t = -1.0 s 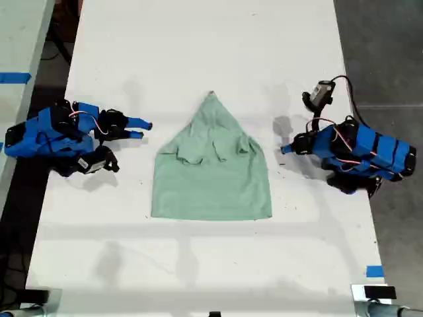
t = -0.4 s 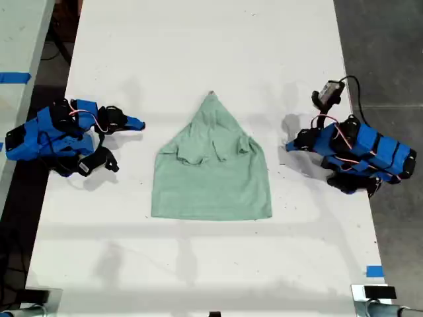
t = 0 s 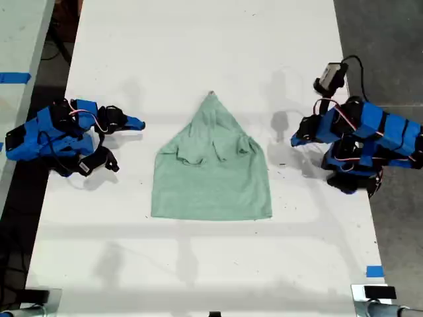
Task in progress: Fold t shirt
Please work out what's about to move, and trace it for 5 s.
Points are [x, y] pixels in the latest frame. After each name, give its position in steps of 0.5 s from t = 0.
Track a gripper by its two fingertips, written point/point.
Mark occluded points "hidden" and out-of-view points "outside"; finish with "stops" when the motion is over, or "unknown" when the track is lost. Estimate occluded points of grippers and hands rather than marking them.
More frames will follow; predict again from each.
right gripper: [291, 143]/[293, 145] [268, 168]/[275, 166] [262, 178]/[268, 175] [265, 172]/[268, 171] [233, 172]/[235, 170] [210, 181]/[223, 174] [214, 178]/[229, 169] [251, 167]/[262, 162] [279, 163]/[285, 162] stops

